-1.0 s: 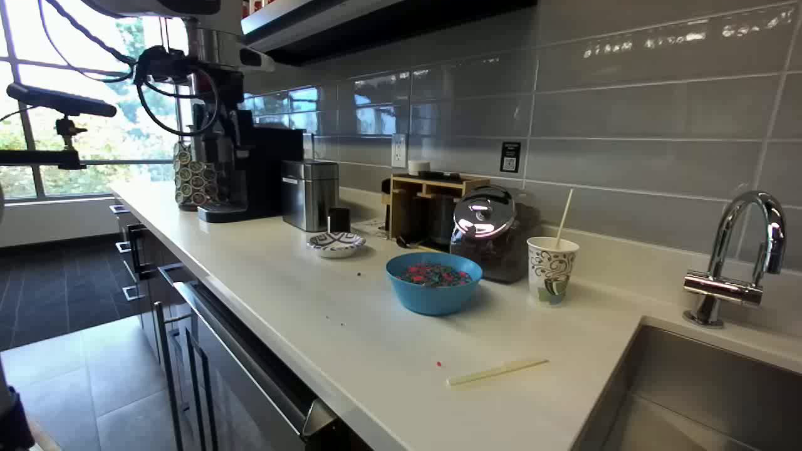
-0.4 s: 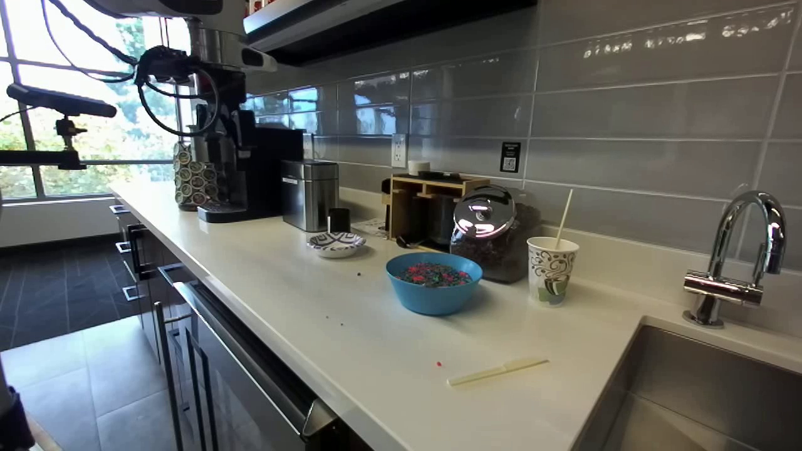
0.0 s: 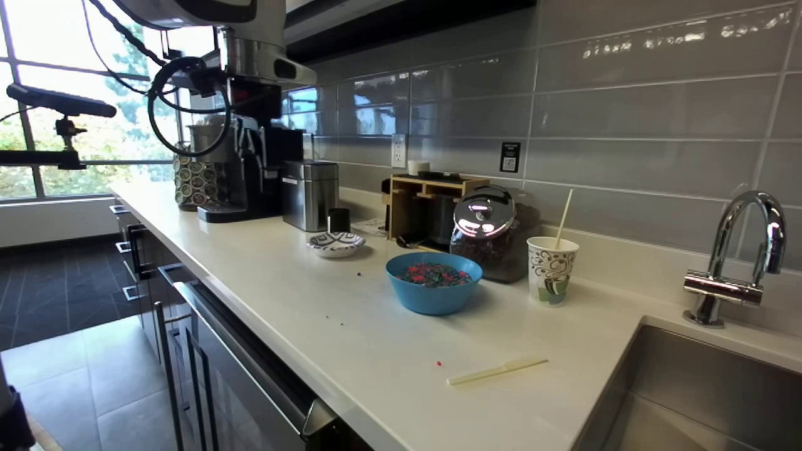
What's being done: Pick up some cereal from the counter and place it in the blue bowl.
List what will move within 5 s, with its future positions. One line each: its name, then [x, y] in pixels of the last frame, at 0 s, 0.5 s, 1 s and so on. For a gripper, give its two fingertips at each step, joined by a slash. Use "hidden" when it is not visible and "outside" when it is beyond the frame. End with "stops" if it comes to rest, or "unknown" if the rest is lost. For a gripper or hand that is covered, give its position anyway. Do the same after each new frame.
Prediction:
gripper: [271, 192]/[252, 181] [283, 231]/[275, 213] [293, 225]/[285, 207] [355, 259]/[344, 234] [403, 307]/[374, 278] [405, 320]/[374, 291] [433, 321]/[388, 298] [450, 341]/[401, 321] [455, 353]/[421, 340] [448, 359]/[430, 351] [447, 360]/[431, 353]

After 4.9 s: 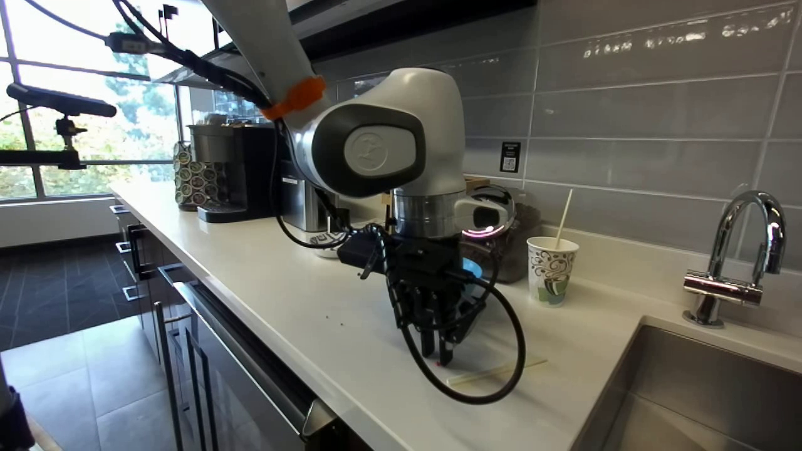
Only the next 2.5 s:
gripper: [446, 359]/[431, 353] [447, 362]/[433, 356] [440, 360]/[439, 360] [467, 280]/[467, 280] [448, 209]/[448, 209] [441, 205]/[426, 200]

